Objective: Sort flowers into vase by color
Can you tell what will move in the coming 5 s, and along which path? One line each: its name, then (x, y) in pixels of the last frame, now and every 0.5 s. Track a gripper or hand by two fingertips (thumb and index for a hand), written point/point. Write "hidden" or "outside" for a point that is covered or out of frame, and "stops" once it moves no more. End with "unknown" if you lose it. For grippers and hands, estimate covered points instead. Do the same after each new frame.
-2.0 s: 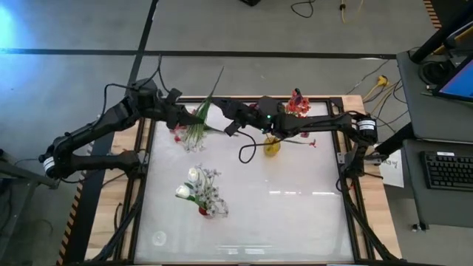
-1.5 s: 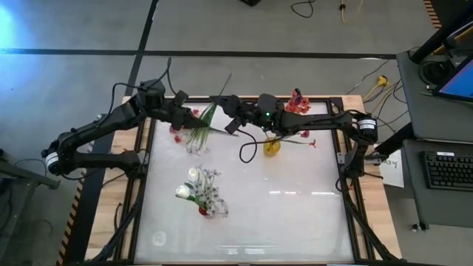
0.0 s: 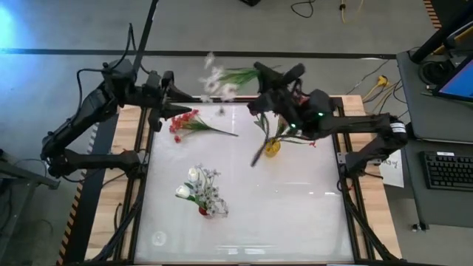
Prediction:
white blossom sprig: (233, 80) (279, 101) (284, 140) (285, 165) (279, 183) (279, 188) (278, 187) (278, 187) (281, 184) (288, 176) (289, 172)
robot's left gripper: (194, 100)/(191, 109) (199, 130)/(196, 141) (218, 162)/(216, 174) (250, 178)/(249, 190) (260, 179)/(259, 190) (259, 185)/(259, 186) (259, 186)/(259, 186) (257, 186)/(257, 186) (257, 184)/(257, 184) (255, 180)/(255, 185) (247, 170)/(246, 182)
robot's right gripper: (256, 64)/(256, 64) (264, 117)/(264, 117) (261, 165)/(261, 165) (260, 178)/(260, 178) (253, 185)/(253, 185) (250, 186)/(250, 186) (250, 188)/(250, 186) (252, 189)/(252, 178) (253, 185)/(253, 185) (260, 182)/(259, 182) (264, 180)/(263, 179)

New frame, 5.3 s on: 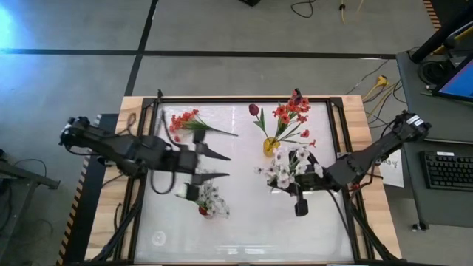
white blossom sprig: (287, 171) (283, 173) (278, 176) (273, 179) (263, 178) (261, 183) (265, 188) (265, 190) (266, 192) (264, 190) (258, 192)
robot's left gripper: (231, 160)/(230, 172) (199, 141)/(198, 153) (192, 147)/(193, 157) (181, 159)/(182, 169) (175, 175)/(175, 185) (180, 193)/(180, 202) (188, 200)/(189, 213) (196, 203)/(202, 221) (197, 198)/(205, 215) stops
robot's right gripper: (267, 183)/(267, 182) (272, 182)/(272, 181) (264, 190)/(264, 190) (256, 190)/(256, 190) (244, 190)/(244, 189) (242, 193)/(242, 192) (244, 202)/(244, 201) (246, 207)/(246, 206) (245, 203)/(245, 202) (243, 199)/(243, 199) (238, 203)/(238, 203)

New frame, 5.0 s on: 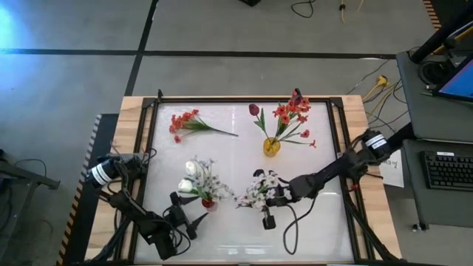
white blossom sprig: (258, 192) (246, 188) (239, 188) (239, 189) (238, 188) (235, 188) (226, 190) (228, 190) (229, 192) (230, 195) (226, 190)
robot's left gripper: (200, 197)/(208, 213) (199, 199)/(206, 214) (201, 199)/(208, 214) (202, 198)/(209, 214) (204, 195)/(212, 210) (206, 192)/(215, 207) (207, 190)/(216, 204) (207, 189)/(216, 202) stops
robot's right gripper: (238, 203)/(238, 203) (227, 198)/(227, 197) (220, 194)/(220, 194) (220, 196)/(220, 195) (220, 196)/(220, 195) (218, 194)/(218, 193) (211, 196)/(211, 195) (212, 196)/(212, 195) (215, 199)/(215, 198) (214, 198)/(214, 198) (209, 195)/(209, 194)

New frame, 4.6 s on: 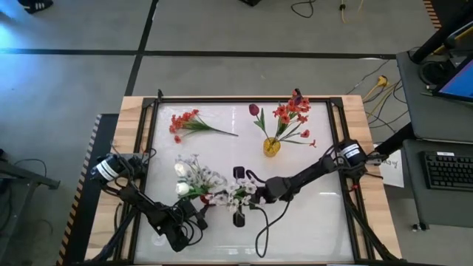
white blossom sprig: (231, 195) (226, 189) (220, 187) (210, 187) (205, 190) (203, 194) (203, 194) (202, 192) (204, 190) (203, 190) (200, 193)
robot's right gripper: (213, 196)/(213, 196) (209, 194)/(209, 194) (206, 193)/(206, 193) (201, 194)/(201, 194) (202, 196)/(202, 195) (203, 202)/(203, 192) (205, 205)/(204, 197) (204, 198)/(204, 198) (205, 197)/(205, 197) (206, 201)/(206, 194) (209, 204)/(209, 193)

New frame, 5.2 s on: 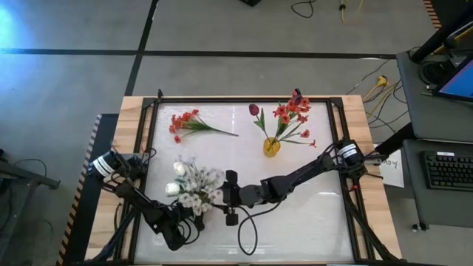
robot's left gripper: (206, 190)/(213, 203) (205, 192)/(213, 206) (199, 193)/(205, 209) (177, 220)/(179, 235) (147, 235)/(146, 249) (153, 175)/(153, 190) (159, 112)/(167, 126) (180, 91)/(186, 104) (192, 100)/(193, 113) (194, 108)/(193, 119) (197, 114)/(195, 124)
robot's right gripper: (210, 204)/(210, 194) (216, 205)/(216, 194) (223, 204)/(223, 193) (233, 206)/(232, 194) (234, 208)/(233, 196) (238, 208)/(236, 197) (255, 200)/(253, 189) (257, 181)/(255, 170) (255, 181)/(254, 169) (258, 181)/(257, 170) (261, 181)/(259, 170)

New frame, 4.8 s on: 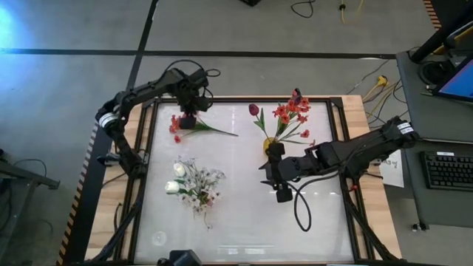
red flower sprig: (195, 126) (195, 126) (195, 126) (195, 126) (195, 126) (195, 126) (194, 127) (191, 117) (186, 106) (179, 97) (178, 88)
human hand: outside outside (173, 265)/(178, 252) (175, 265)/(180, 251) (176, 265)/(183, 249) (173, 265)/(180, 255) (170, 265)/(177, 260) (166, 265)/(172, 258) (154, 264)/(158, 256) (140, 265)/(146, 259) outside
robot's left gripper: (195, 115)/(194, 125) (202, 111)/(199, 121) (204, 114)/(202, 124) (207, 115)/(204, 125) (209, 113)/(206, 125) (206, 121)/(203, 133) (204, 126)/(202, 132) (199, 121)/(199, 121) (195, 108)/(195, 108) (194, 99)/(194, 99) (193, 84)/(193, 84)

